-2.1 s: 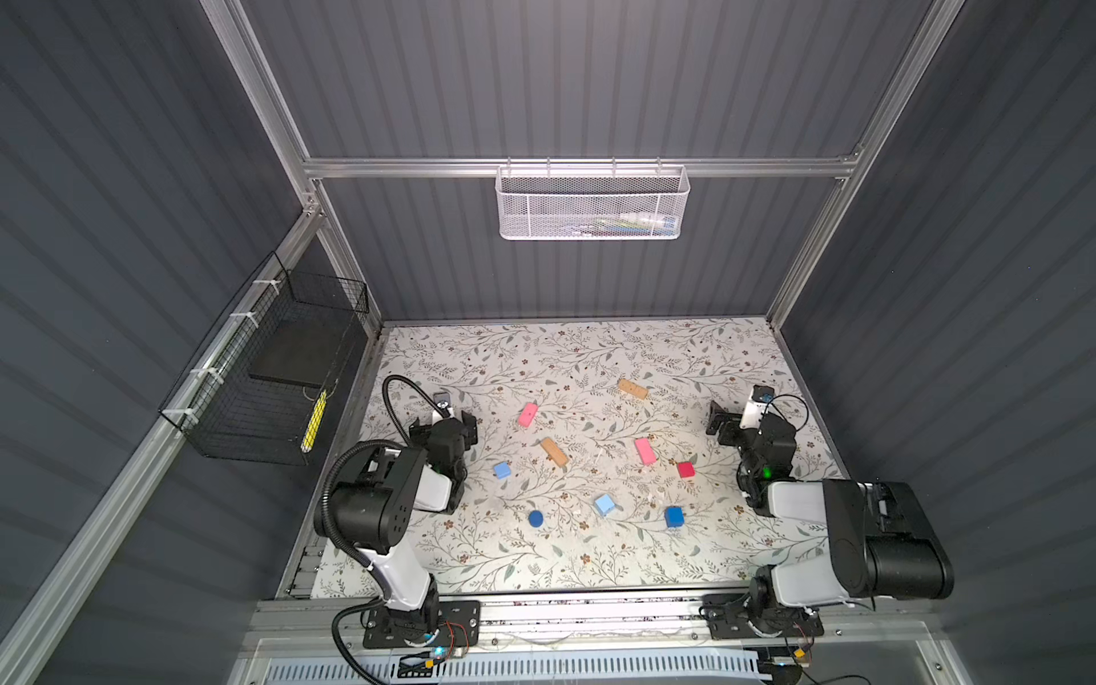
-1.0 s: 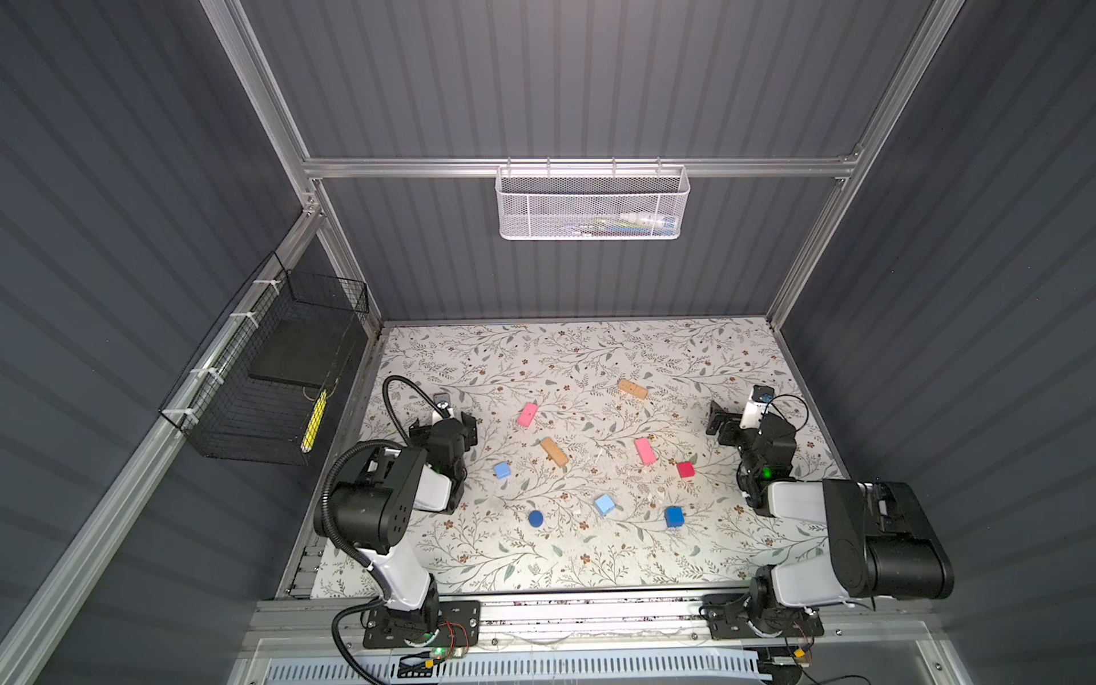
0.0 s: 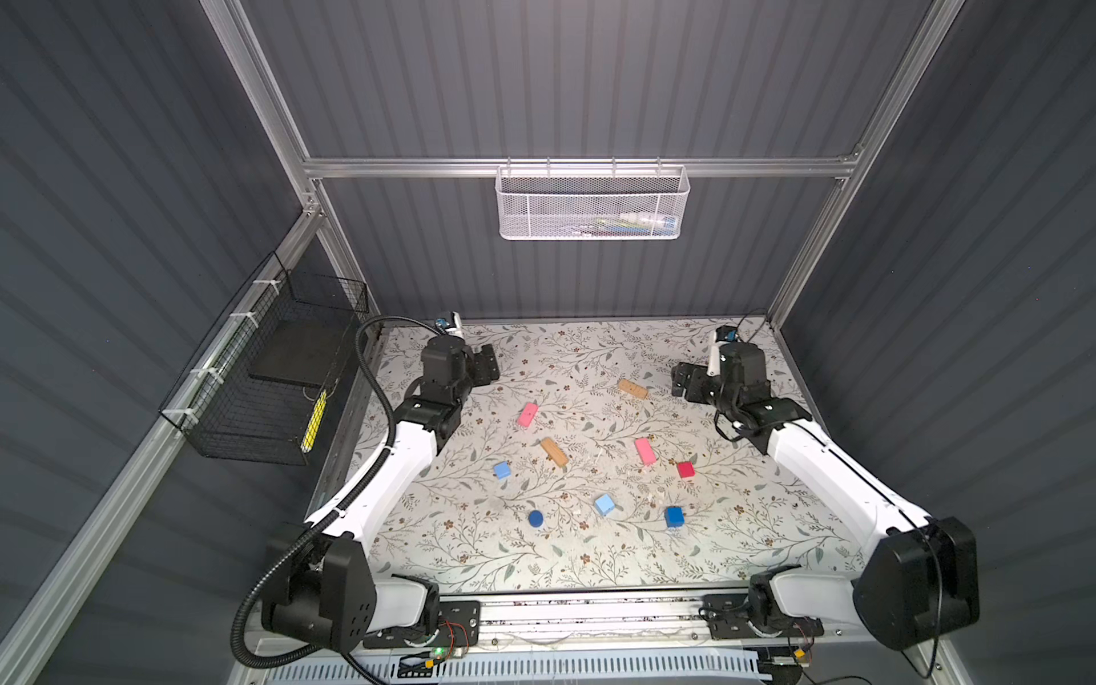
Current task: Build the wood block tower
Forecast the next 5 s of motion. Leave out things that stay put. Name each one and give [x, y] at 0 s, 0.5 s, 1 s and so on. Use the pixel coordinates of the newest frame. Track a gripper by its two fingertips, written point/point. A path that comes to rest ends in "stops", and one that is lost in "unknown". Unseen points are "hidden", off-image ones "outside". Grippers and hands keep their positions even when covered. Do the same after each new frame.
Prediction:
wooden plank block: [634, 389] [634, 389] [634, 389] [634, 389] [634, 389] [634, 389] [634, 389] [631, 392] [614, 407] [597, 416] [594, 418]
left gripper: [449, 360]/[493, 354] [462, 372]/[505, 367] [474, 384]/[516, 379] stops
right gripper: [675, 373]/[719, 378] [649, 373]/[694, 383] [623, 372]/[669, 388] [613, 374]/[659, 392] [613, 377]/[658, 396] [611, 378]/[654, 396] [615, 380]/[651, 396] [615, 386]/[646, 398] [597, 403]/[631, 409] [580, 415]/[614, 416] [577, 418]/[611, 418]

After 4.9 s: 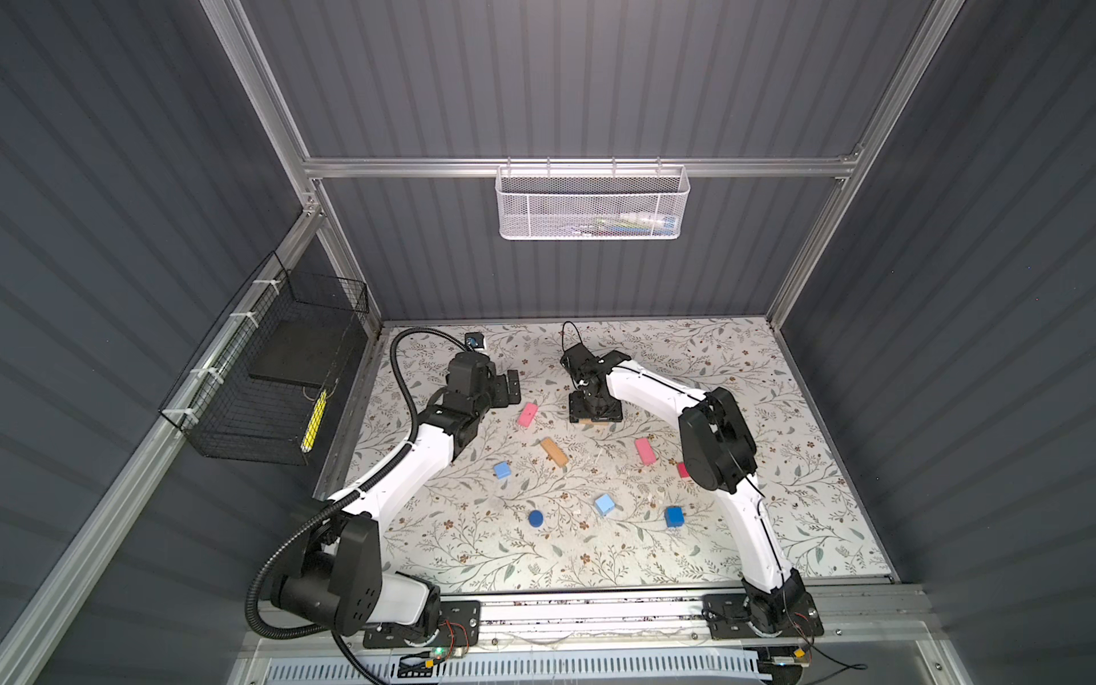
left gripper: [476, 385]/[515, 380] [476, 385]/[515, 380] [476, 385]/[515, 380] [476, 385]/[515, 380] [476, 385]/[516, 380] [476, 385]/[517, 380] [496, 397]/[532, 402] [521, 422]/[552, 439] [533, 434]/[562, 454] [539, 438]/[566, 460] [541, 440]/[568, 464]
right gripper: [577, 418]/[611, 418] [575, 421]/[610, 421] [574, 423]/[610, 421] [570, 423]/[613, 420] [567, 421]/[617, 418] [570, 397]/[618, 395] [604, 358]/[643, 365] [631, 346]/[663, 357] [646, 351]/[675, 365] stops

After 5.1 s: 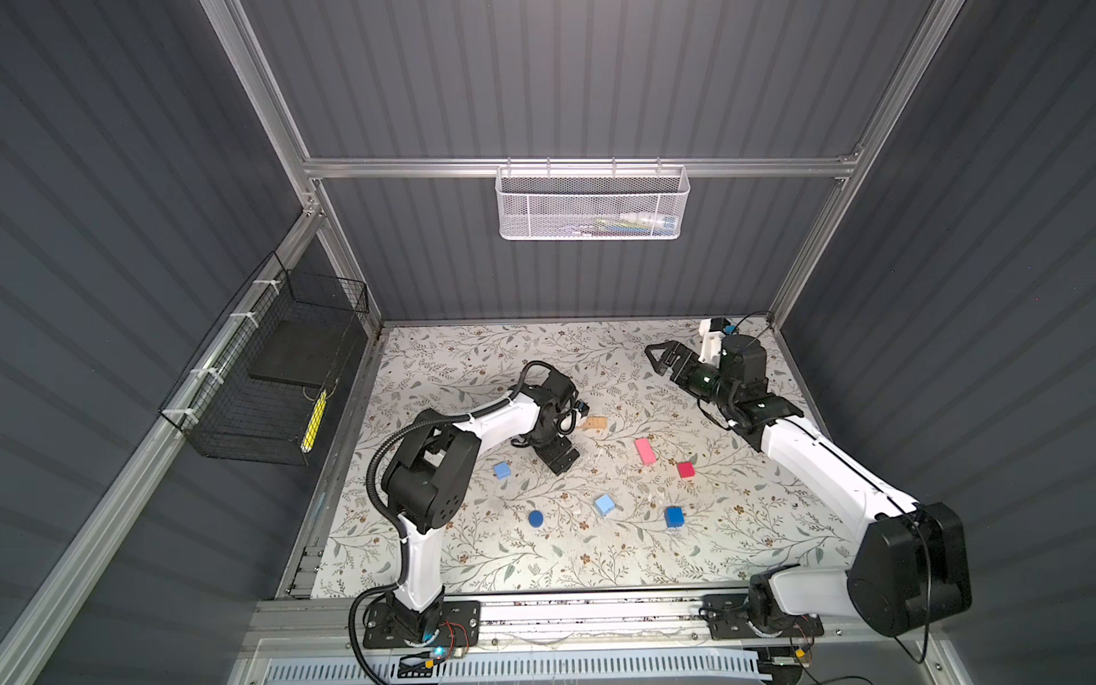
left gripper: [541, 440]/[569, 464] [541, 440]/[569, 464] [541, 440]/[567, 464] [545, 443]/[569, 462] [550, 445]/[578, 460] [559, 444]/[591, 450] [568, 446]/[601, 447] [571, 442]/[605, 442] [574, 437]/[608, 437] stops

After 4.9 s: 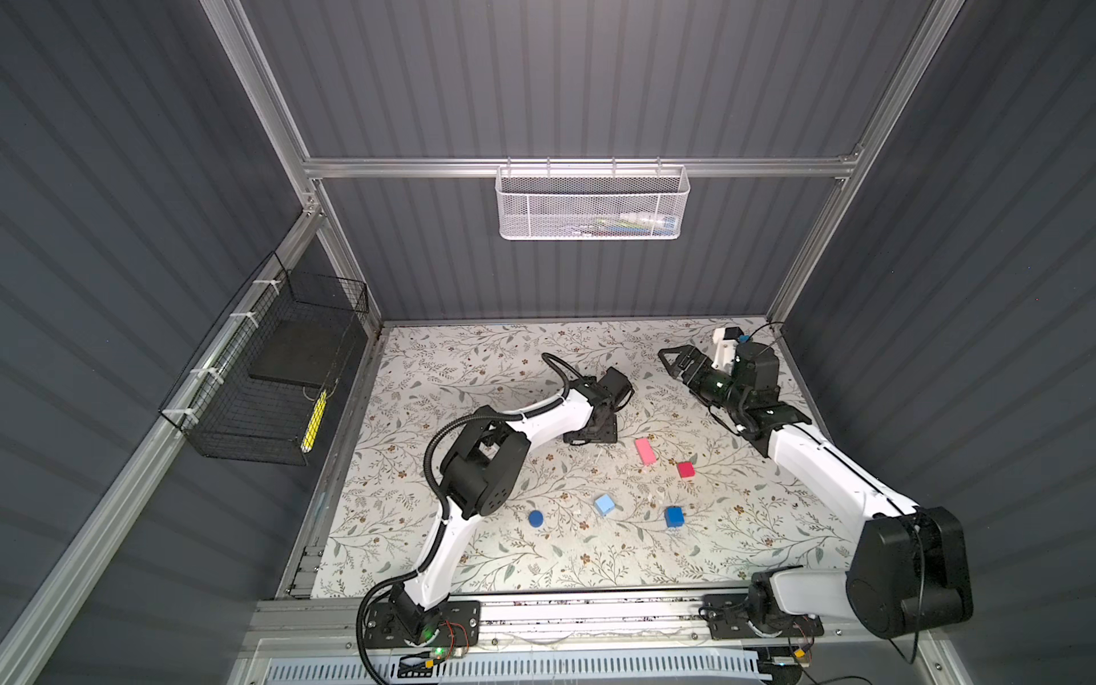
left gripper: [574, 433]/[608, 433] [574, 433]/[608, 433] [574, 433]/[609, 433] [574, 433]/[610, 433] [574, 432]/[610, 432] [572, 432]/[612, 432] [569, 432]/[616, 432] [568, 432]/[616, 432] [567, 431]/[616, 431] [571, 423]/[620, 423] [569, 410]/[616, 410]

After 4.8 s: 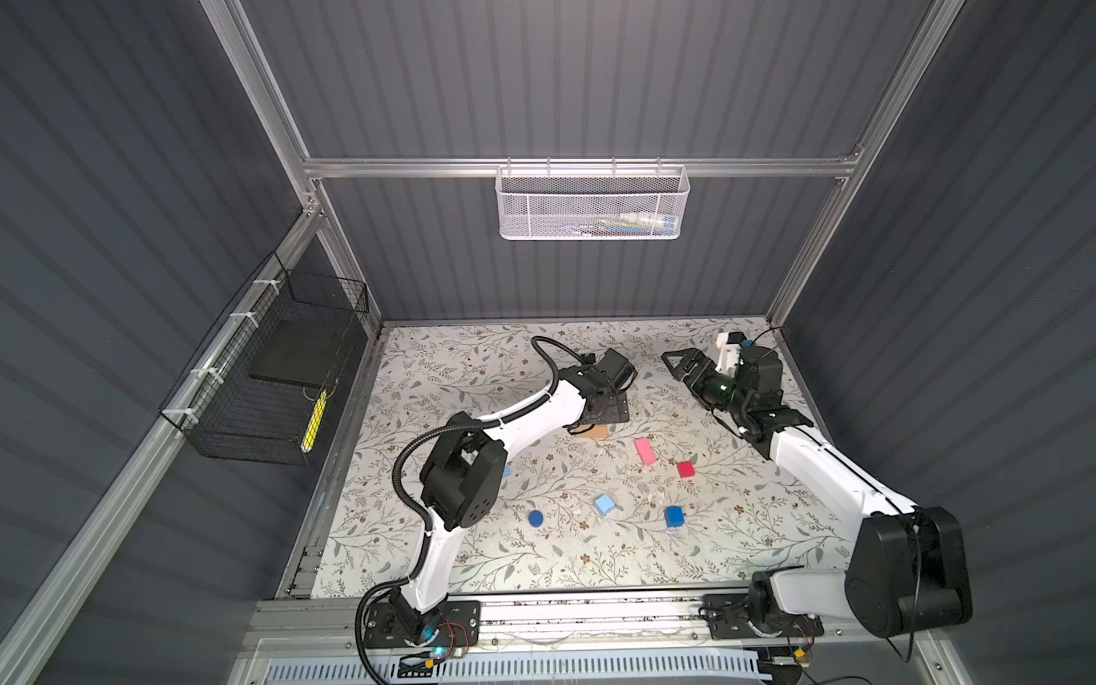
left gripper: [574, 416]/[622, 416] [563, 401]/[608, 401] [534, 388]/[578, 384] [515, 388]/[558, 381] [507, 395]/[548, 388] [502, 399]/[543, 392] stops
right gripper: [663, 354]/[690, 368] [664, 356]/[690, 368] [661, 357]/[688, 370] [654, 373]/[684, 387] [644, 398]/[681, 414] [634, 426]/[678, 445] [636, 459]/[685, 477] [647, 484]/[698, 499] [654, 497]/[705, 508] [658, 507]/[702, 514] [659, 510]/[697, 515]

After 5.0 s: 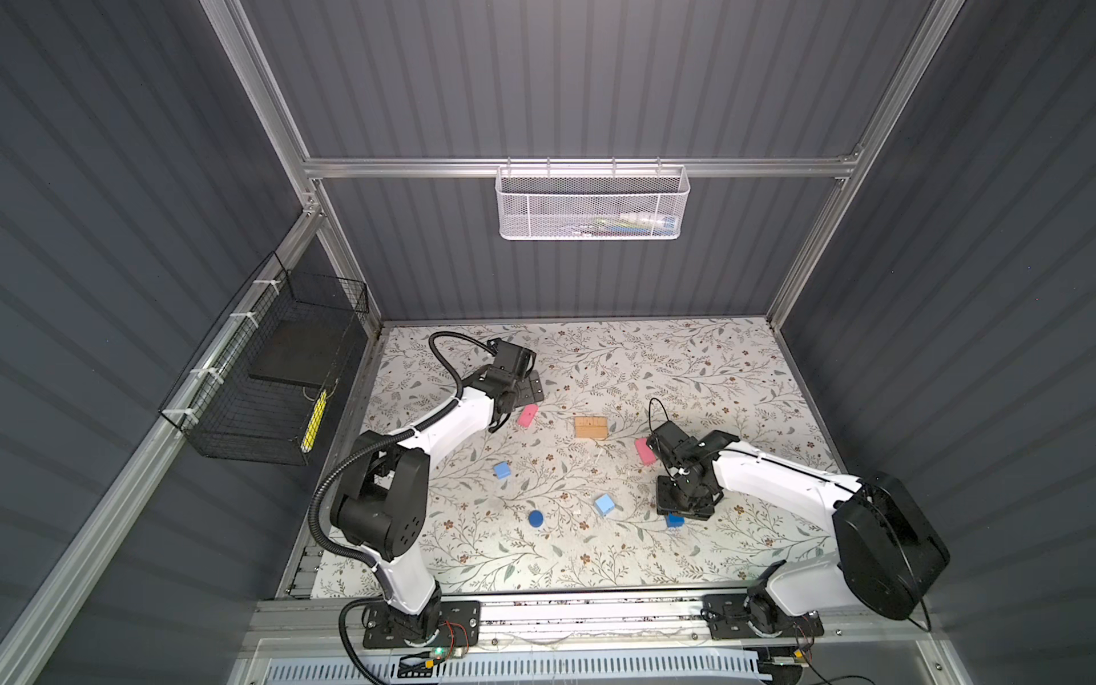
dark blue cube block: [675, 515] [673, 515] [671, 515] hidden hidden [616, 419] [606, 413] [603, 414] stops
right gripper: [659, 510]/[697, 515] [659, 513]/[691, 515] [660, 515]/[686, 515] [653, 492]/[676, 492] [631, 449]/[654, 449] [606, 420]/[627, 418] [596, 413]/[616, 412] [592, 414]/[613, 413] stops

